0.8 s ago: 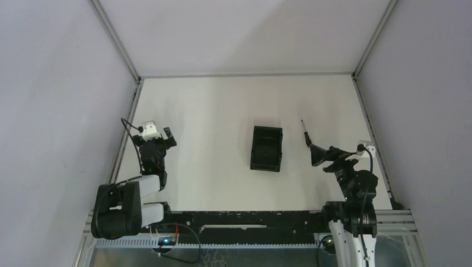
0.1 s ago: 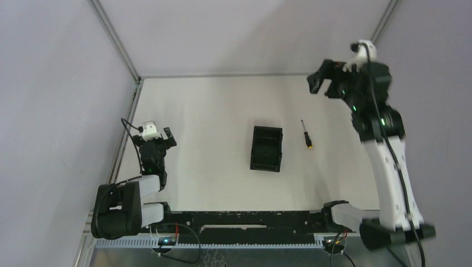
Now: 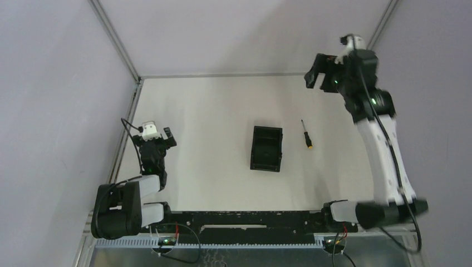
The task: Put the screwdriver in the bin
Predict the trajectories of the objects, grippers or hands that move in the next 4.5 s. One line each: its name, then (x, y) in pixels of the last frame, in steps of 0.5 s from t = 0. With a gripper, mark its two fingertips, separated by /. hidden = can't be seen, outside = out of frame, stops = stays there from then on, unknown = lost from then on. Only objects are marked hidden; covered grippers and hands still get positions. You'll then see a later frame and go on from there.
black and yellow screwdriver: (307, 136) (307, 136) (307, 136) (314, 131) (292, 133) (264, 146) (266, 153) stops
right gripper: (309, 87)/(323, 90) (304, 123)/(320, 125) (303, 139)/(314, 140) (311, 133)/(317, 133) (289, 134)/(295, 134) (261, 146)/(267, 145) (258, 152)/(268, 149) (263, 153)/(277, 149) (279, 153)/(291, 152) (288, 169)/(299, 171)

